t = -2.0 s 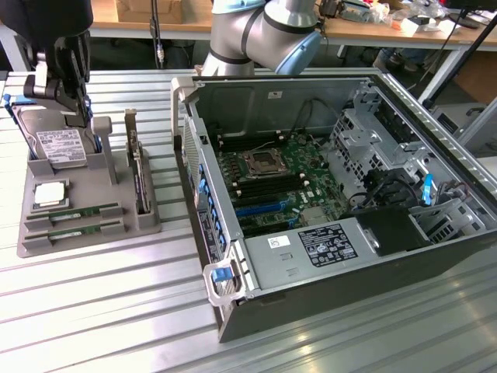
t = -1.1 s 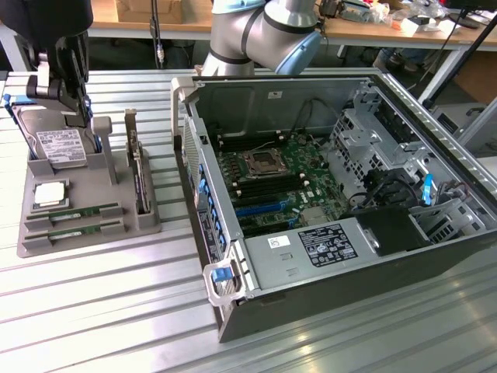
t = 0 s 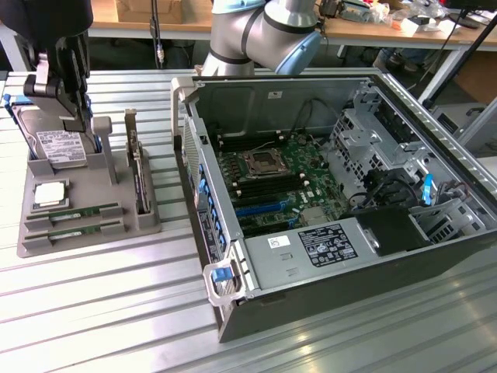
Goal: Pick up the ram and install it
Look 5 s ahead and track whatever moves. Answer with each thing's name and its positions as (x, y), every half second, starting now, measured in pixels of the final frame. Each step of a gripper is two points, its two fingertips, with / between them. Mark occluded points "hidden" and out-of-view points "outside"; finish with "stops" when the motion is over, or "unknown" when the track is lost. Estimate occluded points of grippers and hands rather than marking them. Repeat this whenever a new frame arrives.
gripper: (81, 118)/(77, 129) (82, 122)/(79, 134) (83, 126)/(80, 137) (84, 129)/(81, 140) (85, 132)/(81, 143) (85, 134)/(82, 145) (86, 137)/(83, 148) (87, 140)/(84, 151) (88, 142)/(84, 153) (88, 144)/(85, 155) (89, 147)/(86, 158)

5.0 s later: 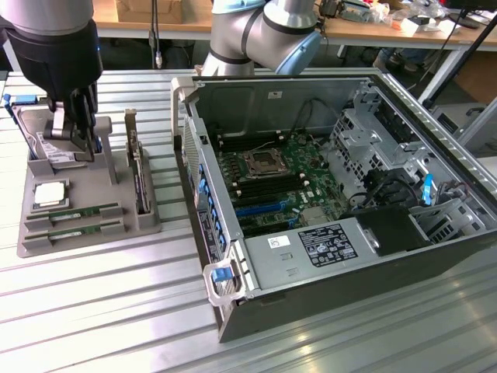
gripper: (89, 147)/(86, 158) (90, 151)/(87, 162) (91, 153)/(88, 164) (91, 155)/(88, 166) (92, 158)/(89, 168) (92, 159)/(90, 170) (93, 161)/(90, 172) (93, 164)/(91, 175) (94, 166)/(91, 177) (95, 169)/(92, 179) (95, 171)/(93, 182)

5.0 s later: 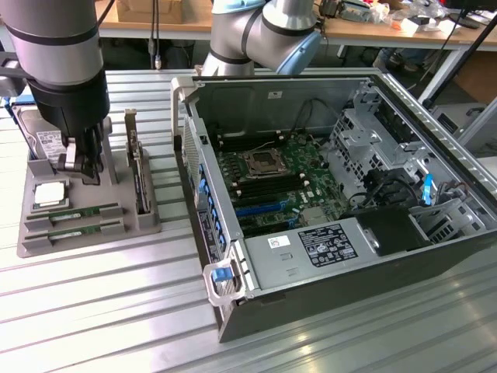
gripper: (95, 171)/(93, 182) (96, 173)/(93, 184) (96, 175)/(94, 185) (97, 176)/(94, 187) (97, 178)/(95, 189) (98, 180)/(95, 191) (98, 182)/(96, 192) (99, 183)/(96, 194) (99, 185)/(97, 195) (100, 187)/(97, 197) (100, 189)/(98, 200)

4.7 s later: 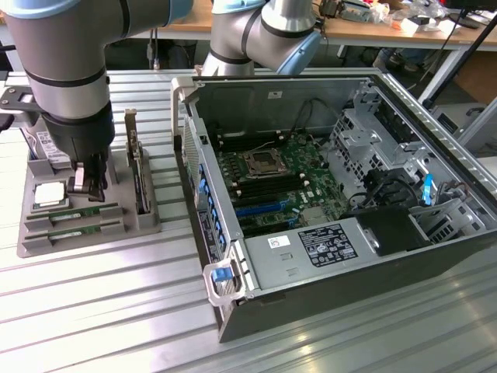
gripper: (100, 188)/(98, 198) (100, 190)/(98, 200) (101, 192)/(99, 202) (101, 193)/(99, 203) (99, 194)/(98, 204) (86, 197)/(86, 208) (82, 204)/(81, 214) (79, 208)/(79, 219) (77, 214)/(77, 225) (75, 219)/(75, 231) (76, 223)/(76, 234)

